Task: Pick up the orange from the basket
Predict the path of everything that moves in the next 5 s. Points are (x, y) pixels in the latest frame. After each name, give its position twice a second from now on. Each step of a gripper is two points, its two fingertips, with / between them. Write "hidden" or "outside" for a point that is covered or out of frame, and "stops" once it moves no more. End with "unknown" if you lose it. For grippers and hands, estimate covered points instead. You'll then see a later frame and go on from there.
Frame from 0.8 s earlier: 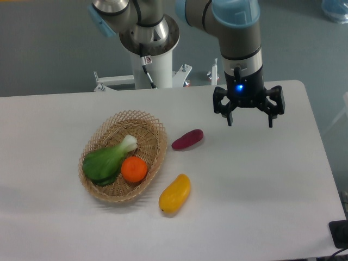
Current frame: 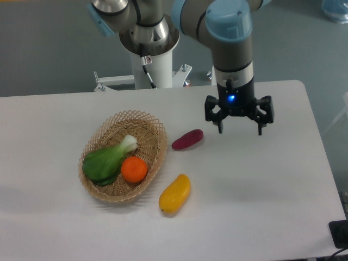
orange: (134, 169) (134, 169) (134, 169) (134, 169) (134, 169) (136, 169) (138, 168) (139, 168) (139, 168) (141, 167) (153, 165)
gripper: (261, 133)/(225, 130) (206, 141)/(173, 149) (148, 153)/(117, 163) (143, 160)/(114, 171) (148, 161)/(120, 173) (149, 165)/(122, 177) (152, 165)/(126, 177) (151, 166)/(128, 176) (150, 166)/(129, 176) (152, 164)/(129, 174) (166, 167)/(140, 173)

